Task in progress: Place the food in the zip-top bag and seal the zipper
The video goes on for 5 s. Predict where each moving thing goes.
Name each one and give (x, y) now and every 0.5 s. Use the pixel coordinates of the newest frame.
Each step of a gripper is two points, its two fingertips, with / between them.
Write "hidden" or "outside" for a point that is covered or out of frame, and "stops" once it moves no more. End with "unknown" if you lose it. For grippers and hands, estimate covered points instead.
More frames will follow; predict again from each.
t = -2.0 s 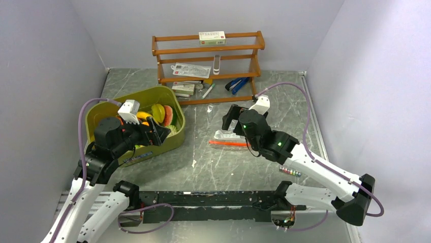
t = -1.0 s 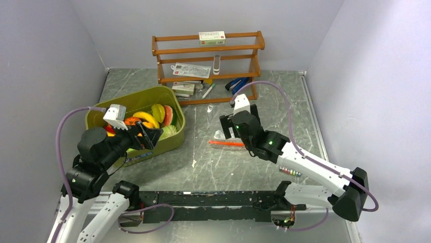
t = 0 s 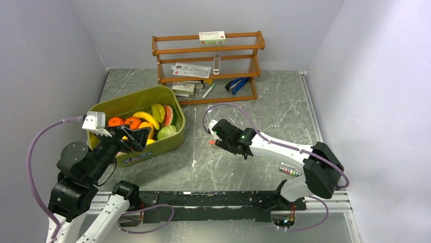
clear zip-top bag with red zipper: (230, 140) (230, 140) (230, 140) (230, 138) (216, 123) (201, 111) (205, 117) (209, 114) stops
robot's left gripper: (129, 124)/(149, 126) (129, 123)/(149, 124) (140, 125)/(159, 126) (140, 128)/(158, 130) (140, 127)/(159, 127) (153, 124)/(170, 125) (173, 124)/(184, 125) (181, 116)/(191, 118) (191, 112)/(202, 116) (193, 115)/(204, 120) (192, 117)/(200, 119)
robot's right gripper: (234, 145)/(239, 136) (234, 148)/(239, 138) (235, 145)/(238, 136) (236, 144)/(238, 139) (233, 137)/(233, 136) (224, 127)/(225, 127) (222, 127)/(222, 126) (209, 124)/(209, 124) (206, 119)/(207, 119) (205, 120)/(206, 120) (206, 123)/(206, 123)

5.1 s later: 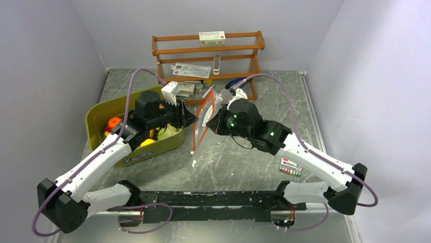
clear zip-top bag with red zipper: (210, 116) (210, 120) (211, 119) (212, 114) (206, 111) (205, 111) (206, 111) (209, 110) (217, 116) (227, 126) (229, 126)
robot's left gripper: (193, 116)/(198, 118) (197, 120)/(205, 123) (197, 118)/(198, 119) (196, 113)/(197, 113) (199, 114)/(200, 114) (199, 114)/(200, 114) (200, 113)/(201, 113) (189, 108)/(190, 108) (194, 115)/(199, 116) (187, 117)/(202, 123) (162, 111)/(182, 111)
robot's right gripper: (207, 124)/(208, 124) (205, 126)/(205, 126) (217, 126)/(217, 126) (220, 126)/(226, 128) (207, 118)/(217, 122) (202, 111)/(213, 117) (208, 115)/(214, 118) (231, 115)/(232, 115) (234, 116)/(234, 116) (233, 124)/(234, 124) (233, 125)/(234, 125)

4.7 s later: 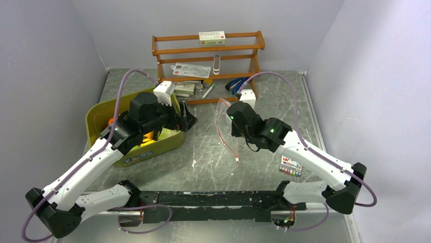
robot's left gripper: (179, 115)/(196, 119) (151, 111)/(169, 108) (146, 114)/(156, 109) (151, 111)/(157, 109) (154, 109)/(158, 107) (155, 106)/(156, 106) (145, 108)/(157, 102) (149, 116)/(163, 109) (151, 112)/(165, 105) (147, 117)/(163, 110) (148, 118)/(164, 112)

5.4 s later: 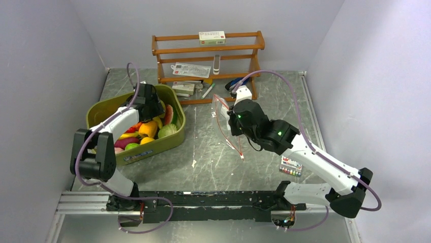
robot's left gripper: (152, 116)/(162, 112) (150, 111)/(163, 106) (149, 118)/(166, 110) (154, 116)/(166, 110) (153, 112)/(164, 107) (151, 114)/(166, 107) (150, 108)/(165, 101) (151, 104)/(165, 99) (154, 103)/(161, 100) (149, 110)/(164, 103) (152, 111)/(167, 102)

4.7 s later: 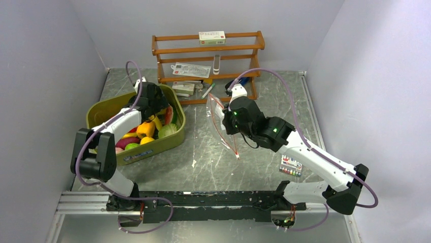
clear zip-top bag with red zipper: (224, 124) (224, 124) (222, 124) (220, 124) (215, 125) (206, 126) (201, 124) (202, 120) (202, 119) (203, 119) (198, 123)
yellow starfruit: (160, 108) (161, 109) (160, 110) (158, 107) (163, 107) (177, 120) (187, 120) (183, 118) (179, 120) (182, 118) (185, 118)
robot's left gripper: (150, 111)/(166, 103) (155, 110)/(166, 103) (155, 111)/(162, 106) (150, 105)/(157, 101) (162, 101)/(168, 100) (180, 114)/(182, 114) (190, 116)/(192, 115) (184, 113)/(188, 111) (176, 116)/(182, 114) (183, 113)/(186, 113) (189, 111)/(192, 110)
robot's right gripper: (223, 121)/(224, 121) (224, 122)/(224, 122) (223, 121)/(223, 121) (220, 122)/(221, 122) (217, 121)/(217, 121) (207, 123)/(208, 123) (200, 123)/(201, 123) (200, 121)/(200, 121) (202, 118)/(202, 118) (201, 118)/(202, 118) (199, 121)/(200, 121)

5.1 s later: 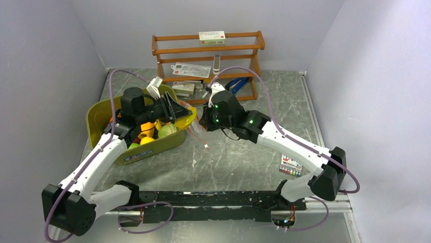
clear zip-top bag with red zipper: (196, 125) (197, 126) (195, 128) (194, 129) (193, 133) (202, 137) (198, 134) (197, 134) (195, 133) stops
yellow starfruit: (186, 118) (183, 123) (184, 127) (187, 126) (185, 125) (210, 146) (204, 145) (203, 145) (201, 145) (197, 142) (197, 142)
robot's left gripper: (187, 114)/(191, 112) (184, 120)/(189, 118) (185, 122)/(190, 120) (190, 122)/(194, 120) (186, 121)/(191, 119) (185, 119)/(193, 115) (175, 116)/(182, 114) (178, 117)/(186, 116) (183, 113)/(184, 113) stops

